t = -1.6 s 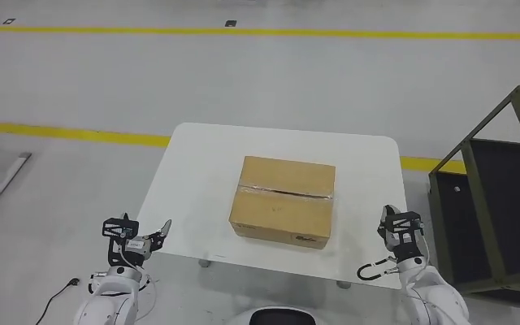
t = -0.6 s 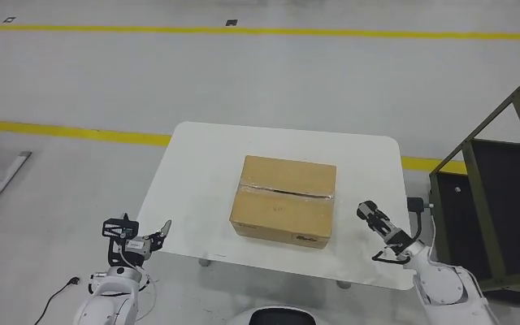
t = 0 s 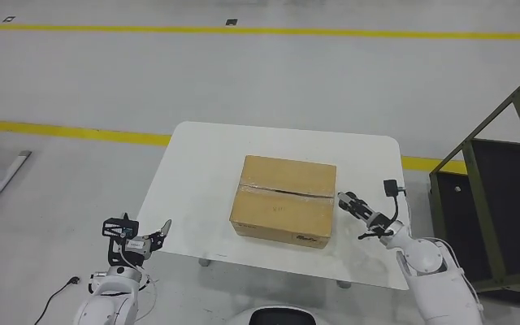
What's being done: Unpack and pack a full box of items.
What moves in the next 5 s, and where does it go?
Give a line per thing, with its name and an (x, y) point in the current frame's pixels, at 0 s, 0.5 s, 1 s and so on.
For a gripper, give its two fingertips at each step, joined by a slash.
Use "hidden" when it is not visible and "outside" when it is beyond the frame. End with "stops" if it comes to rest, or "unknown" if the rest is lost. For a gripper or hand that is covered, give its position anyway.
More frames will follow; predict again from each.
clear packing tape strip: (286, 192) (286, 192) (286, 192) (286, 192) (286, 191) (283, 190) (277, 187) (272, 184) (267, 180) (262, 177) (258, 175)
robot's left gripper: (122, 216)/(173, 222) (122, 216)/(173, 222) (122, 216)/(173, 222) (122, 216)/(173, 222) (122, 216)/(173, 222) (122, 216)/(173, 222) (122, 216)/(173, 222) (122, 216)/(173, 222) (160, 209)/(205, 225) (164, 209)/(209, 226) (224, 206)/(262, 229)
robot's right gripper: (337, 194)/(341, 198) (350, 192)/(351, 197) (334, 193)/(335, 194) (326, 186)/(326, 186) (328, 185)/(328, 185) (315, 172)/(315, 172) (291, 164)/(291, 164) (284, 164)/(284, 164) (270, 152)/(271, 152) (264, 154)/(264, 154) (262, 148)/(262, 148)

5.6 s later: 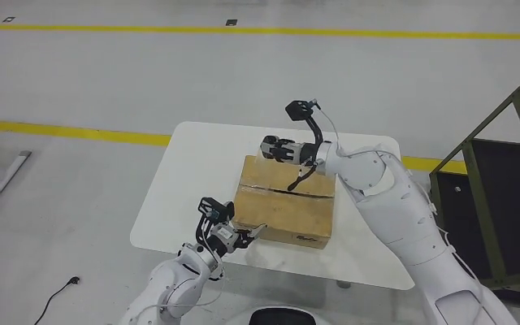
clear packing tape strip: (255, 173) (254, 174) (253, 175) (253, 175) (252, 181) (239, 182) (219, 179) (205, 178) (202, 181) (203, 184) (204, 188)
robot's left gripper: (229, 204)/(267, 227) (244, 189)/(283, 208) (242, 176)/(280, 188) (260, 175)/(262, 175) (253, 175)/(253, 175) (235, 170)/(235, 170) (202, 168)/(202, 168) (191, 172)/(191, 172) (174, 181)/(189, 177) (152, 192)/(188, 180) (147, 202)/(182, 188)
robot's right gripper: (260, 147)/(260, 147) (257, 150)/(258, 150) (255, 153)/(255, 153) (257, 156)/(257, 156) (256, 147)/(265, 147) (271, 149)/(276, 150) (281, 169)/(281, 169) (280, 179)/(280, 179) (279, 184)/(279, 184) stops

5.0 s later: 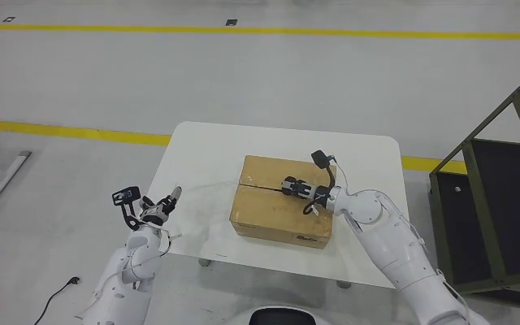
brown cardboard box: (283, 201) (283, 201) (283, 201) (283, 200) (284, 198) (284, 195) (285, 195) (282, 195) (276, 196) stops
clear packing tape strip: (204, 188) (206, 188) (206, 189) (205, 195) (205, 200) (206, 201) hidden hidden hidden hidden hidden
robot's left gripper: (147, 202)/(182, 188) (153, 195)/(189, 185) (147, 197)/(186, 188) (145, 202)/(190, 205) (137, 209)/(183, 219) (162, 207)/(206, 219) (224, 198)/(264, 222) (242, 198)/(281, 226) (241, 188)/(281, 217) (238, 170)/(280, 195) (230, 161)/(267, 189)
robot's right gripper: (280, 184)/(281, 184) (257, 182)/(258, 182) (258, 184)/(259, 184) (259, 184)/(259, 184) (259, 182)/(260, 182) (259, 170)/(259, 170) (311, 147)/(312, 147) (348, 178)/(348, 178) (318, 189)/(319, 189) (330, 178)/(330, 178) (331, 181)/(331, 182)

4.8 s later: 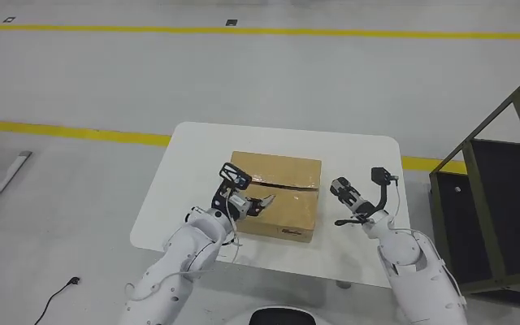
brown cardboard box: (271, 196) (271, 196) (271, 196) (271, 195) (269, 193) (269, 193) (266, 191) (266, 192) (265, 206) (263, 216) (264, 214)
robot's left gripper: (235, 171)/(275, 198) (236, 149)/(264, 183) (237, 151)/(265, 184) (244, 150)/(265, 186) (250, 149)/(264, 185) (250, 150)/(264, 188) (253, 152)/(263, 178) (262, 164)/(262, 165) (257, 174)/(258, 175) (256, 181)/(257, 182) (244, 139)/(265, 175)

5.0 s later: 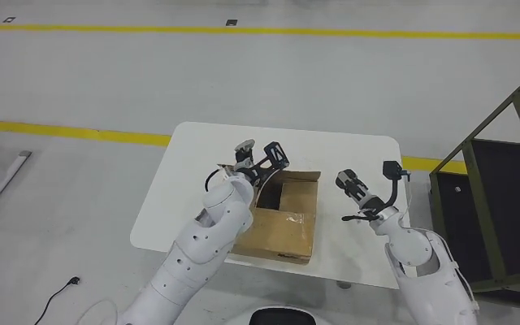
brown cardboard box: (264, 214) (265, 201) stops
robot's left gripper: (244, 139)/(265, 175) (230, 123)/(256, 155) (230, 125)/(255, 156) (226, 125)/(252, 156) (227, 131)/(256, 163) (239, 165)/(261, 205) (245, 167)/(267, 207) (271, 189)/(292, 222) (262, 197)/(279, 231) (267, 200)/(283, 234) (270, 208)/(282, 244)
robot's right gripper: (337, 173)/(337, 173) (336, 175)/(337, 175) (320, 163)/(320, 163) (296, 165)/(296, 165) (289, 151)/(290, 152) (315, 155)/(315, 155) (320, 174)/(320, 174) (328, 175)/(328, 175) (331, 180)/(331, 180) (332, 190)/(332, 190) (317, 204)/(317, 204)

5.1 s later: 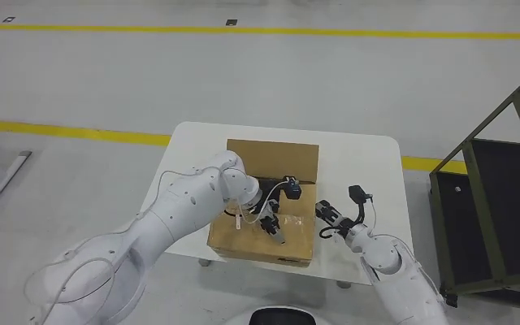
brown cardboard box: (264, 204) (262, 210) (262, 210) (259, 196) (258, 193) (258, 193) (259, 195) (260, 198) (261, 201) stops
robot's left gripper: (271, 208)/(283, 244) (274, 221)/(280, 244) (276, 224)/(277, 231) (276, 204)/(277, 205) (279, 206)/(286, 235) (278, 227)/(283, 269) (274, 236)/(277, 279) (264, 216)/(269, 257) (258, 205)/(266, 244) (258, 205)/(266, 244) (254, 198)/(266, 236)
robot's right gripper: (314, 204)/(315, 204) (314, 202)/(315, 202) (317, 198)/(317, 198) (324, 186)/(324, 186) (332, 172)/(332, 172) (315, 184)/(315, 184) (296, 214)/(296, 214) (293, 231)/(293, 231) (315, 187)/(315, 187) (321, 194)/(321, 194) (302, 209)/(302, 209)

